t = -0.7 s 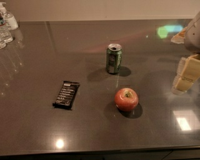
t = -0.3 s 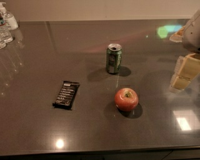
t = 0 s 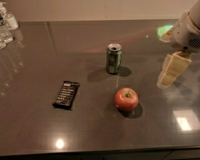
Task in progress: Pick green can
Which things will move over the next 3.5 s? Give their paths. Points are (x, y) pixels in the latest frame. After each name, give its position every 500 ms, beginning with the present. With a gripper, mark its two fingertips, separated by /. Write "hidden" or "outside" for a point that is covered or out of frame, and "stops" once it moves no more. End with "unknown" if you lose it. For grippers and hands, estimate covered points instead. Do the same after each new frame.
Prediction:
robot gripper: (161, 86)/(161, 39) (145, 78)/(148, 38) (132, 72)/(137, 38) (121, 68)/(128, 38) (113, 68)/(120, 41) (109, 68)/(116, 44) (109, 65)/(114, 50) (110, 62)/(113, 53)

